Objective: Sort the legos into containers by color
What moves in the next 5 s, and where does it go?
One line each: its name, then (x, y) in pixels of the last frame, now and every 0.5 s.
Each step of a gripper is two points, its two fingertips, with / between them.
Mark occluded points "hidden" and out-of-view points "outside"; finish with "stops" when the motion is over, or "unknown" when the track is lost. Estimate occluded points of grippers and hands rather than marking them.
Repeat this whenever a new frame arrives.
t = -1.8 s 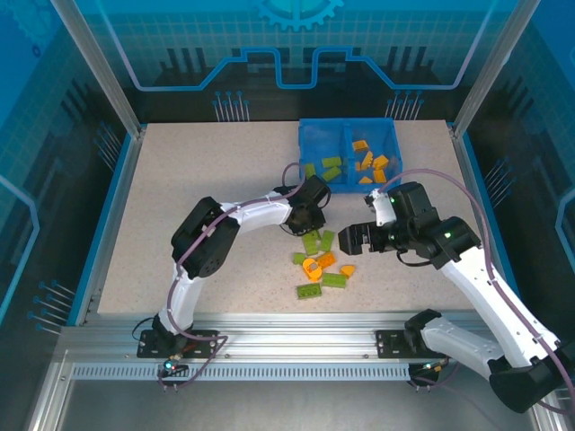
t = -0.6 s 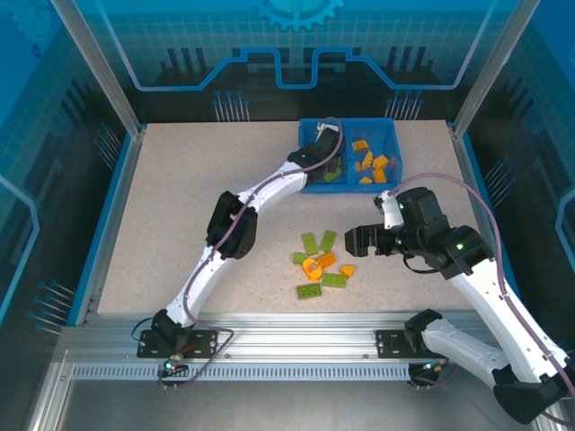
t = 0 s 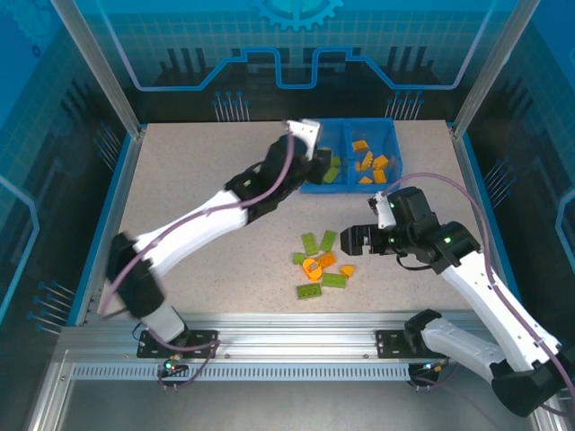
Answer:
small rounded orange lego: (348, 270) (348, 270) (352, 271) (357, 271) (357, 221) (357, 159) (358, 149) (360, 152) stops
robot's left gripper: (315, 148)/(326, 151) (277, 216)/(288, 238) (272, 249)/(272, 290) (272, 254)/(270, 295) (270, 254)/(269, 295) (266, 250)/(268, 291) (265, 247)/(268, 288) (268, 228)/(283, 264) (278, 233)/(309, 227) (297, 243)/(318, 235) (294, 248)/(304, 245)
robot's right gripper: (344, 240)/(374, 238) (346, 262)/(376, 269) (339, 268)/(361, 278) (348, 271)/(360, 277) (352, 224)/(362, 226) (363, 148)/(371, 150) (361, 142)/(377, 146) (358, 152)/(381, 158) (350, 218)/(379, 218) (352, 239)/(380, 239) (350, 242)/(377, 241)

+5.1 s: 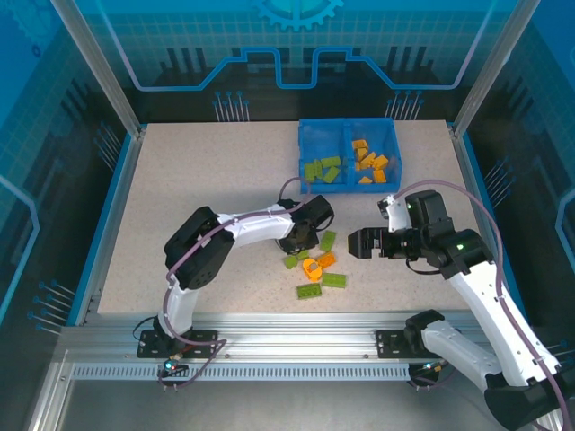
green lego brick: (301, 249) hidden hidden (328, 152) hidden (329, 149) (329, 149) (329, 149) hidden hidden hidden
robot's left gripper: (294, 247)/(303, 245) (311, 188)/(321, 188) (318, 142)/(327, 143) (315, 132)/(329, 134) (309, 156)/(324, 162) (268, 228)/(277, 254) (265, 256)/(265, 297) (263, 257)/(263, 298) (257, 249)/(262, 289) (255, 240)/(266, 278) (251, 229)/(269, 262)
robot's right gripper: (349, 243)/(375, 242) (348, 243)/(375, 242) (351, 241)/(378, 242) (353, 242)/(380, 242) (346, 239)/(374, 242) (329, 242)/(355, 246) (316, 240)/(335, 241) (324, 239)/(333, 240) (323, 163)/(332, 162) (318, 141)/(331, 140) (320, 136)/(337, 134)

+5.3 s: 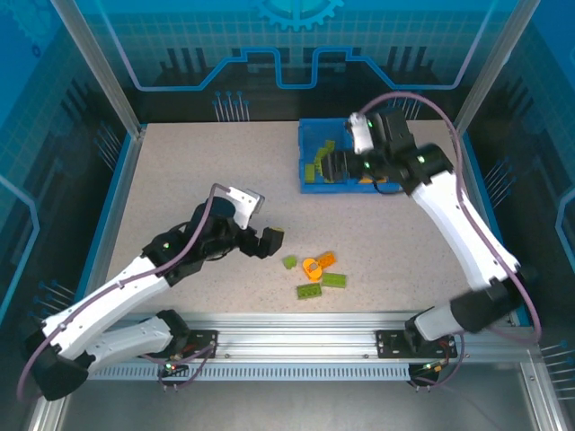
small green lego: (290, 261) hidden hidden hidden hidden hidden hidden (307, 147) stops
robot's left gripper: (252, 216)/(280, 232) (267, 263)/(295, 256) (283, 267)/(300, 259) (283, 263)/(292, 259) (316, 164)/(326, 162) (314, 138)/(329, 138) (307, 144)/(323, 144) (277, 211)/(293, 229) (266, 262)/(265, 303) (267, 267)/(263, 307) (267, 268)/(263, 308)
robot's right gripper: (325, 166)/(351, 161) (333, 241)/(359, 236) (333, 242)/(361, 238) (334, 242)/(361, 239) (345, 236)/(374, 234) (353, 240)/(382, 238) (351, 239)/(380, 238) (337, 240)/(368, 244) (322, 255)/(346, 265) (318, 259)/(332, 265) (325, 257)/(332, 260)

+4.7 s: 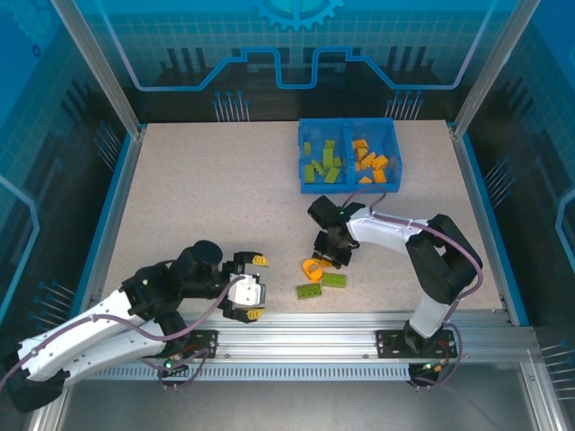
orange lego brick: (327, 260) hidden hidden hidden (374, 148) (374, 148) (374, 147) (374, 147) (374, 147) hidden (374, 147)
orange ring-shaped lego: (312, 269) (312, 269) (312, 269) (312, 269) (312, 269) (312, 269) (312, 269) (310, 273) hidden hidden (370, 175)
robot's left gripper: (267, 267)/(263, 307) (266, 267)/(263, 307) (258, 244)/(266, 284) (254, 240)/(265, 279) (253, 230)/(271, 264) (265, 224)/(296, 233) (284, 279)/(312, 267) (303, 276)/(323, 266) (302, 271)/(314, 266) (361, 174)/(375, 175) (360, 154)/(374, 157)
robot's right gripper: (320, 260)/(329, 264) (332, 245)/(340, 248) (370, 167)/(378, 169) (368, 135)/(381, 139) (367, 140)/(384, 145) (361, 180)/(383, 184) (360, 234)/(390, 237) (360, 247)/(388, 251) (360, 251)/(387, 256) (378, 239)/(406, 247) (378, 243)/(406, 253)

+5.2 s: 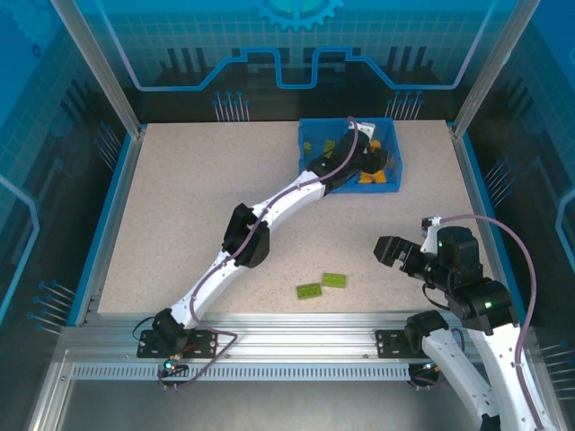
green lego brick: (334, 280) (334, 280) (334, 280) (335, 280) (337, 280) hidden hidden (321, 145) stops
robot's left gripper: (364, 150)/(381, 154) (347, 156)/(367, 163) (293, 222)/(307, 262) (270, 266)/(268, 307) (267, 265)/(265, 305) (257, 253)/(261, 293) (252, 248)/(259, 287) (251, 246)/(259, 285) (251, 247)/(258, 286) (255, 261)/(254, 300) (255, 264)/(254, 302)
robot's right gripper: (378, 243)/(406, 253) (372, 243)/(400, 255) (328, 264)/(359, 267) (322, 276)/(348, 279) (328, 270)/(348, 273) (329, 171)/(349, 173) (318, 129)/(336, 129) (313, 127)/(337, 126) (309, 171)/(339, 164) (304, 281)/(334, 270) (295, 298)/(319, 289)

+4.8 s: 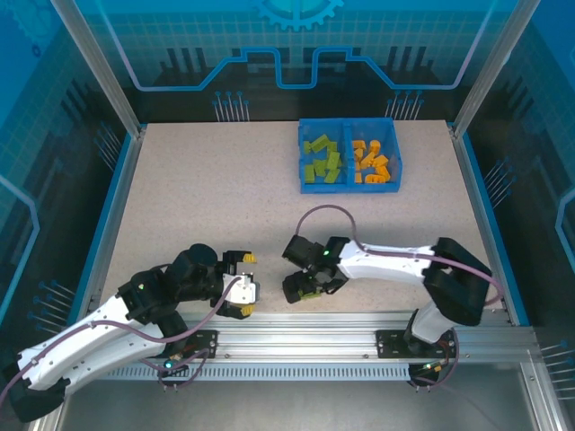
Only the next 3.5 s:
green lego brick: (309, 291) hidden hidden hidden hidden (316, 156) stops
robot's left gripper: (255, 264)/(254, 302) (255, 264)/(253, 302) (249, 241)/(260, 278) (240, 227)/(260, 259) (239, 226)/(260, 257) (205, 200)/(241, 211) (174, 215)/(208, 215) (184, 211)/(215, 212)
robot's right gripper: (293, 294)/(324, 283) (297, 294)/(317, 288) (309, 223)/(329, 222) (314, 141)/(333, 141) (313, 130)/(335, 130) (325, 139)/(355, 137) (382, 221)/(416, 221) (377, 209)/(408, 208)

